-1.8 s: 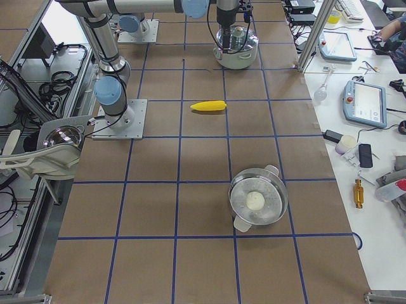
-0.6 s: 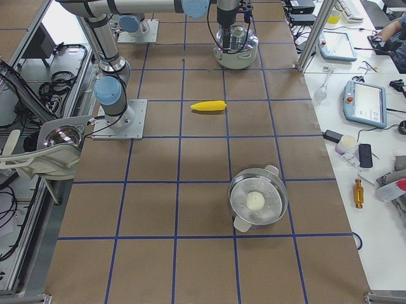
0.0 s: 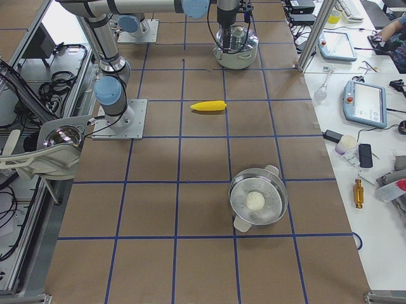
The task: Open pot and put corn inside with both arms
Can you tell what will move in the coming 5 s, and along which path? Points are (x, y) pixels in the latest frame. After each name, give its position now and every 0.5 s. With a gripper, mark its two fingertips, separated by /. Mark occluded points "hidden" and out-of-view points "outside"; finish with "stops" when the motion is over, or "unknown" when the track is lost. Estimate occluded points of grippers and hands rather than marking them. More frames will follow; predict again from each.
glass pot lid: (237, 37) (237, 37) (237, 37) (237, 37) (237, 37) (237, 37) (237, 37) (239, 28) (240, 20) (237, 16) (231, 16)
robot's left gripper: outside outside (235, 6)/(237, 14) (240, 17)/(243, 25) (240, 23)/(243, 31) (238, 25)/(240, 34) (236, 29)/(238, 35) (236, 29)/(238, 34) (237, 19)/(238, 23) outside/(238, 3) outside/(229, 3)

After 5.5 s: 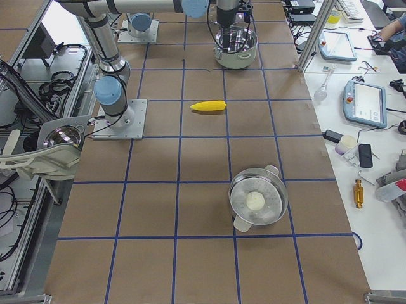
yellow corn cob: (209, 106) (209, 106) (209, 106) (209, 106) (209, 106) (209, 106) (209, 106) (209, 106) (209, 106) (214, 97) (224, 81)
robot's left gripper: (224, 8)/(224, 12) (222, 13)/(222, 16) (221, 13)/(221, 16) (222, 11)/(222, 15) (223, 2)/(223, 7) outside outside outside outside outside outside
robot's right gripper: (225, 39)/(225, 52) (225, 39)/(225, 52) (225, 39)/(225, 52) (224, 39)/(225, 52) (223, 42)/(224, 55) (219, 57)/(220, 69) (211, 76)/(213, 88) (207, 96)/(209, 108) (209, 99)/(210, 112) (209, 104)/(210, 110) (217, 99)/(218, 103)

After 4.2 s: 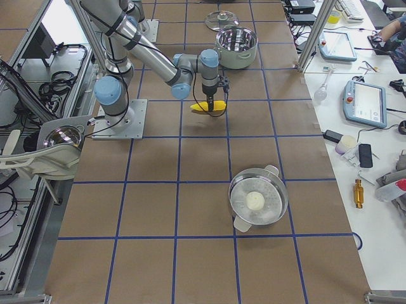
yellow corn cob: (209, 106) (218, 90) (228, 74) (233, 52) (234, 34) (234, 35) (234, 36) (235, 40) (236, 44) stops
robot's right gripper: (209, 100)/(210, 111) (211, 105)/(211, 109) (225, 86)/(226, 90) (238, 48)/(238, 52) (234, 33)/(234, 37) (231, 36)/(232, 40) (234, 37)/(234, 41) (235, 28)/(236, 38) (223, 23)/(224, 34) (213, 32)/(213, 43) (218, 35)/(216, 48)

